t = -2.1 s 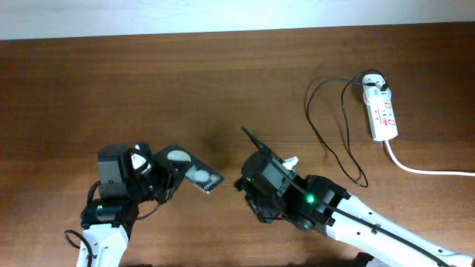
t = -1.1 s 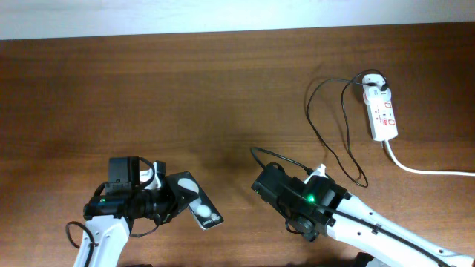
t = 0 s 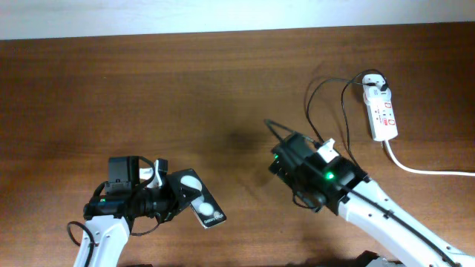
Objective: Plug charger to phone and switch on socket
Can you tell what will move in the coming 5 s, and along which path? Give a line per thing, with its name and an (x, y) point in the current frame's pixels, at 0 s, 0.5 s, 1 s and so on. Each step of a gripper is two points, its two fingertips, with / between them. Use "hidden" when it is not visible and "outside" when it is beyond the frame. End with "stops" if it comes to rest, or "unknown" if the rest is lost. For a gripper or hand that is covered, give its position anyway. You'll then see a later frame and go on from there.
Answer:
black Galaxy phone: (197, 198) (206, 184) (209, 178) (209, 177) (209, 177) (209, 177) (209, 177) (209, 177) (210, 160) (215, 144) (224, 129)
black charger cable: (340, 124) (340, 124) (340, 124) (335, 128) (329, 133) (326, 137) (325, 138) (329, 139) (339, 142) (344, 149) (346, 157)
robot's left gripper: (199, 194)/(199, 194) (204, 180)/(204, 180) (209, 174)/(209, 174) (209, 174)/(209, 174) (209, 174)/(209, 173) (208, 174)/(208, 173) (208, 174)/(208, 173) (208, 174)/(208, 174) (210, 166)/(210, 166) (225, 128)/(225, 128) (227, 121)/(227, 121)
robot's right gripper: (281, 165)/(309, 191) (277, 137)/(308, 160) (300, 78)/(324, 100) (307, 95)/(312, 99) (266, 139)/(269, 139) (261, 120)/(292, 127) (279, 104)/(295, 113) (291, 109)/(291, 109) (295, 114)/(295, 114) (284, 166)/(284, 166) (257, 206)/(257, 205)

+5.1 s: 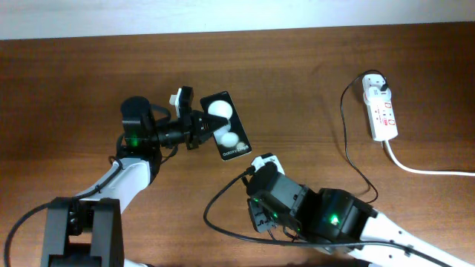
robot's right gripper: (254, 202)/(254, 202) (247, 193)/(247, 193) (246, 191)/(246, 191) (245, 191)/(246, 191) (244, 193)/(245, 193) (245, 193)/(245, 193) (245, 193)/(245, 193) (244, 192)/(245, 192) (243, 192)/(244, 192) (241, 190)/(242, 190) (242, 187)/(242, 187)

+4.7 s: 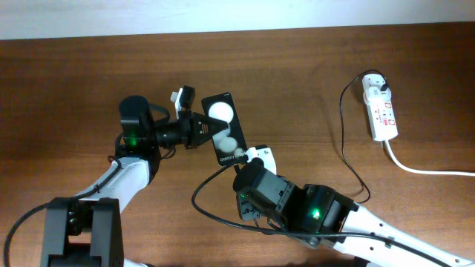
black Galaxy phone: (225, 129) (223, 128) (226, 131) (225, 130) (230, 131) (240, 136) (257, 133) (250, 138) stops
black charger cable: (344, 160) (343, 160) (342, 161) (340, 162) (335, 165) (326, 175) stops
robot's left gripper: (228, 126)/(228, 126) (226, 125)/(226, 125) (229, 129)/(229, 129) (224, 126)/(224, 126) (239, 132)/(239, 131) (244, 134)/(245, 134) (259, 130)/(262, 129) (248, 134)/(268, 123) (239, 138)/(262, 125) (237, 140)/(259, 123) (154, 163)/(183, 148)
robot's right gripper: (243, 189)/(243, 189) (239, 186)/(240, 186) (233, 185)/(242, 183) (222, 180)/(222, 180) (222, 180)/(232, 177) (267, 188)/(301, 180) (278, 202)/(318, 193) (273, 204)/(314, 195) (272, 204)/(313, 195) (272, 204)/(313, 195) (281, 207)/(281, 207)

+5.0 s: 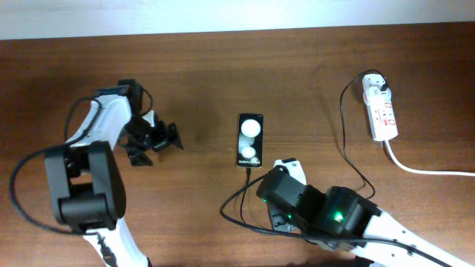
robot's left gripper: (154, 163)/(183, 148) (84, 199)/(132, 185) outside/(126, 261) outside outside outside outside (76, 248)/(129, 242) (115, 173)/(153, 167) (120, 171)/(157, 166) (120, 171)/(157, 166)
robot's right gripper: (281, 207)/(281, 207) (351, 161)/(351, 161) (404, 103)/(404, 104) (390, 102)/(390, 102) (385, 105)/(385, 105) (380, 127)/(380, 127) (400, 128)/(400, 128) (418, 171)/(418, 171) (425, 184)/(425, 184) (402, 186)/(442, 212) (396, 185)/(442, 215)

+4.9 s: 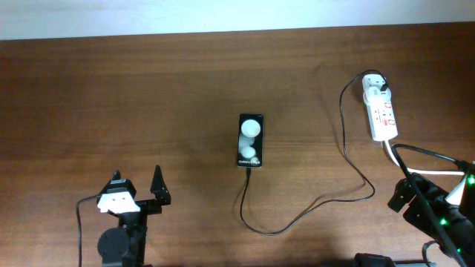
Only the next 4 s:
robot's right gripper: (399, 184)/(445, 214) (367, 173)/(408, 192) (344, 157)/(379, 160) (322, 165)/(355, 158) (326, 162)/(359, 159) stops

